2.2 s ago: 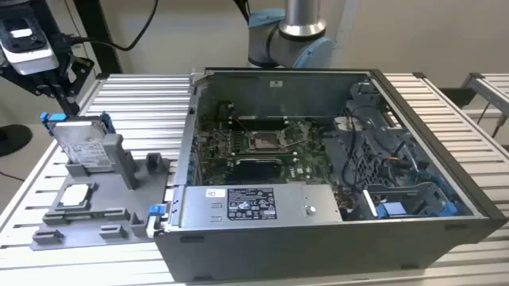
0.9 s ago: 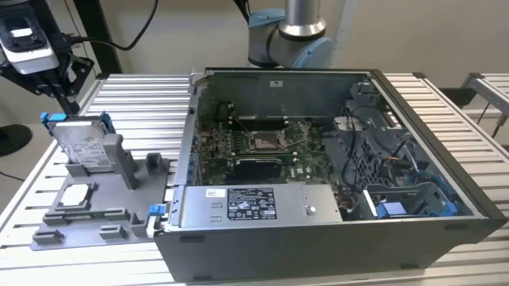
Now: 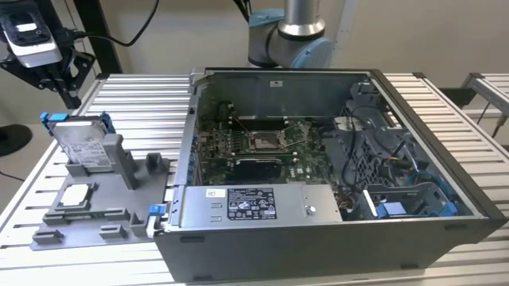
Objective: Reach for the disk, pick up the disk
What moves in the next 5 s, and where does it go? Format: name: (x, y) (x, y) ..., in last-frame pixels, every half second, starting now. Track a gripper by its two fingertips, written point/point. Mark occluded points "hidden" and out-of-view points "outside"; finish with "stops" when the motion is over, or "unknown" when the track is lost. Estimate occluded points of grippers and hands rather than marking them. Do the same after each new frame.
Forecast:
black robot gripper: (72, 108)/(78, 106) (72, 106)/(78, 105) (72, 106)/(78, 105) (72, 106)/(78, 105) (71, 106)/(77, 105) (68, 106)/(74, 104) (64, 106)/(71, 104) (60, 107)/(67, 106) (56, 108)/(62, 107) (52, 110)/(58, 108) (52, 110)/(58, 108)

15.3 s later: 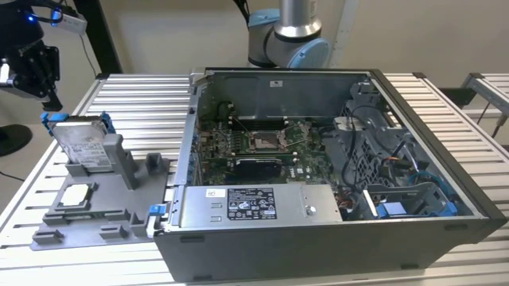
black robot gripper: (53, 111)/(56, 107) (53, 111)/(56, 107) (53, 111)/(56, 107) (51, 113)/(57, 106) (49, 114)/(58, 104) (47, 116)/(60, 101) (47, 119)/(62, 103) (49, 122)/(63, 106) (51, 125)/(65, 109) (53, 128)/(66, 112) (55, 130)/(68, 114)

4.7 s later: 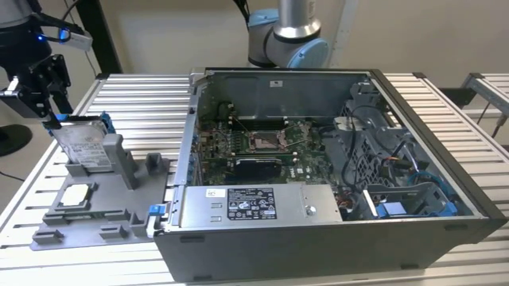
black robot gripper: (53, 129)/(67, 113) (56, 132)/(69, 116) (58, 135)/(71, 119) (61, 138)/(73, 123) (63, 141)/(75, 126) (65, 144)/(77, 129) (67, 147)/(78, 132) (69, 149)/(79, 134) (69, 149)/(78, 136) stops

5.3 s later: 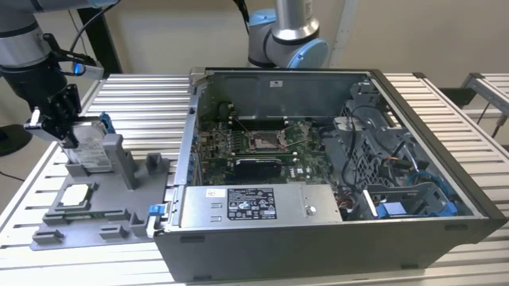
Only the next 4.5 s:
hard disk in blue caddy: (84, 143) (84, 143) (84, 143) (84, 143) (84, 141) (82, 138) (80, 134) (79, 130) (77, 126) (75, 122)
black robot gripper: (71, 148)/(76, 140) (71, 148)/(76, 140) (71, 148)/(76, 140) (71, 148)/(76, 140) (70, 146)/(75, 138) (68, 143)/(73, 135) (65, 139)/(70, 131) (62, 135)/(67, 127) (59, 130)/(65, 122) (57, 126)/(62, 118)

